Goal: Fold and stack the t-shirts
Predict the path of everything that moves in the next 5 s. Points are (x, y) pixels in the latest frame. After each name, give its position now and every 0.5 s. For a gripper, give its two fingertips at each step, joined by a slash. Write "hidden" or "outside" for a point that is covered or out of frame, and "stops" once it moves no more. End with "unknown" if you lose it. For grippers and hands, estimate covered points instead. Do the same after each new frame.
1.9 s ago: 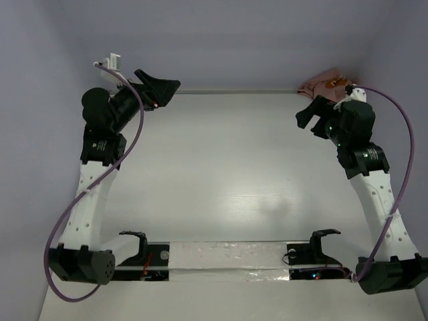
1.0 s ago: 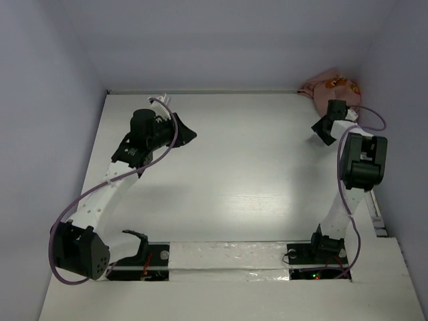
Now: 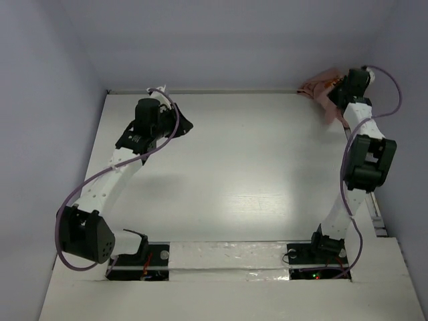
pink printed t-shirt: (330, 94) (281, 119) (250, 155) (243, 180) (245, 181) (233, 146) (220, 111) (219, 135) (218, 146) stops
robot's left gripper: (188, 126)/(192, 125) (163, 101)/(169, 99) (173, 115)/(183, 111) (210, 153)/(223, 152) (211, 154)/(213, 154) outside (156, 114)/(158, 114) (145, 153)/(165, 144) (140, 153)/(155, 144) (144, 126)/(162, 116) (137, 172)/(152, 158)
robot's right gripper: (331, 94)/(331, 94) outside (266, 136)/(266, 136) (294, 159)/(294, 159) (291, 155)/(291, 155) (312, 6)/(312, 6) (282, 128)/(282, 128) (279, 174)/(290, 183) (285, 169)/(299, 178) (277, 170)/(283, 176) (279, 138)/(289, 149)

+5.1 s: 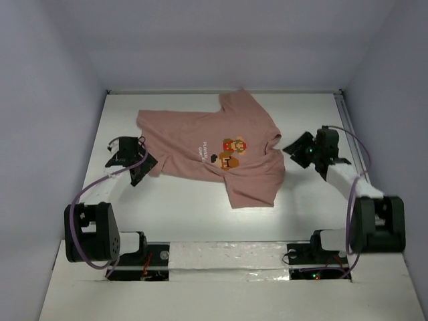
pink printed t-shirt: (218, 148) (218, 148) (218, 148) (218, 148) (219, 150) (218, 148) (210, 157) (210, 157) (210, 157) (211, 155) (213, 153)
robot's left gripper: (141, 177)/(153, 164) (148, 180)/(155, 171) (152, 172)/(153, 170) (148, 157)/(149, 156) (146, 175)/(155, 168) (137, 151)/(138, 150) (109, 168)/(127, 156) (121, 196)/(128, 184) (124, 185)/(126, 179) (121, 162)/(122, 160) (121, 152)/(122, 151)
robot's right gripper: (283, 149)/(290, 156) (274, 201)/(280, 206) (274, 204)/(275, 205) (272, 205)/(272, 205) (274, 212)/(274, 212) (273, 213)/(273, 213) (270, 226)/(270, 226) (270, 225)/(270, 225) (271, 224)/(271, 224) (272, 213)/(272, 213) (263, 245)/(274, 248)

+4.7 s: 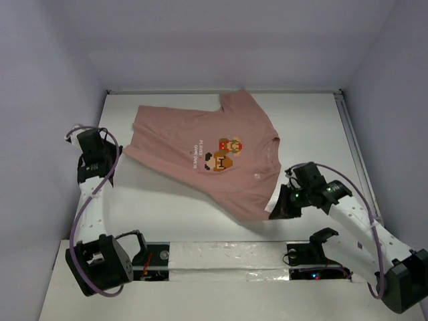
pink printed t-shirt: (213, 151) (213, 154) (214, 157) (214, 157) (214, 155) (220, 131) (238, 120) (225, 121) (230, 78) (231, 86) (223, 142)
robot's left gripper: (116, 148)/(117, 147) (123, 153)/(125, 151) (126, 153)/(127, 152) (132, 152)/(133, 151) (134, 151)/(136, 150) (125, 84)/(126, 82) (87, 25)/(89, 23) (133, 79)/(135, 78) (123, 17)/(124, 16) (127, 84)/(129, 83) (145, 182)/(146, 181)
robot's right gripper: (269, 218)/(269, 218) (260, 236)/(274, 240) (253, 239)/(262, 241) (254, 239)/(259, 239) (258, 233)/(258, 233) (300, 118)/(300, 118) (404, 25)/(404, 25) (302, 66)/(302, 66) (341, 7)/(341, 7) (316, 97)/(316, 97) (290, 192)/(290, 192)

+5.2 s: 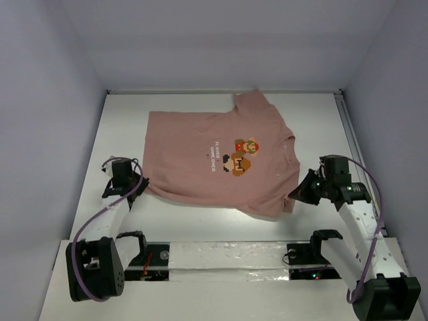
pink printed t-shirt: (225, 156) (224, 148) (223, 144) (223, 143) (223, 142) (223, 142) (223, 142) (223, 142) (235, 153) stops
robot's left gripper: (145, 182)/(146, 181) (144, 167)/(145, 165) (144, 153)/(145, 152) (146, 158)/(147, 157) (138, 156)/(142, 151) (132, 173)/(140, 162) (139, 179)/(144, 172) (141, 174)/(142, 172) (146, 188)/(152, 180) (165, 164)/(166, 163) (168, 168)/(170, 167)
robot's right gripper: (289, 195)/(289, 195) (289, 166)/(289, 166) (286, 135)/(286, 135) (281, 128)/(281, 128) (281, 132)/(284, 133) (289, 169)/(295, 173) (295, 171)/(300, 175) (297, 171)/(297, 171) (312, 184)/(317, 189) (287, 161)/(288, 162) (277, 165)/(280, 167)

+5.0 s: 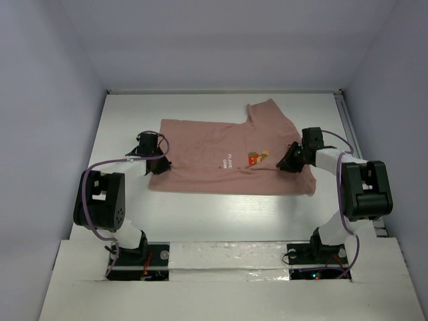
robot's left gripper: (168, 167)/(170, 167) (168, 167)/(169, 167) (165, 162)/(169, 160) (162, 119)/(167, 115) (158, 122)/(163, 119) (157, 116)/(163, 113) (157, 121)/(164, 117) (163, 119)/(165, 118) stops
robot's right gripper: (277, 165)/(280, 167) (274, 160)/(274, 160) (255, 131)/(260, 134) (265, 136)/(265, 136) (262, 153)/(262, 153) (250, 136)/(250, 136) (263, 122)/(263, 123) (274, 98)/(279, 101) (275, 97)/(281, 102) (270, 99)/(271, 100) (275, 106)/(275, 106)

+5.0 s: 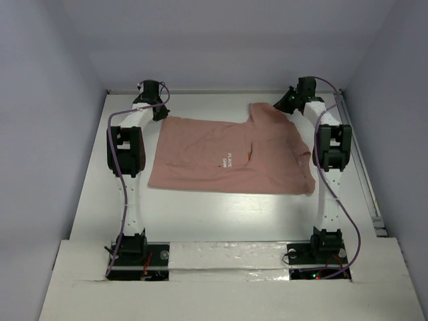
pink printed t-shirt: (235, 154) (233, 159) (231, 163) stops
robot's left gripper: (164, 117)/(165, 116) (158, 113)/(159, 112) (157, 132)/(158, 131) (155, 150)/(157, 149) (150, 153)/(156, 150) (153, 152)/(159, 149) (157, 149)/(162, 146) (169, 151)/(175, 149) (168, 156)/(174, 153) (164, 156)/(169, 153) (159, 157)/(167, 152)
robot's right gripper: (274, 106)/(274, 106) (285, 119)/(285, 119) (294, 151)/(294, 151) (291, 186)/(296, 190) (272, 156)/(281, 160) (267, 164)/(267, 164) (252, 169)/(261, 171) (295, 154)/(299, 157) (300, 150)/(303, 153) (308, 147)/(308, 147) (308, 139)/(313, 143)

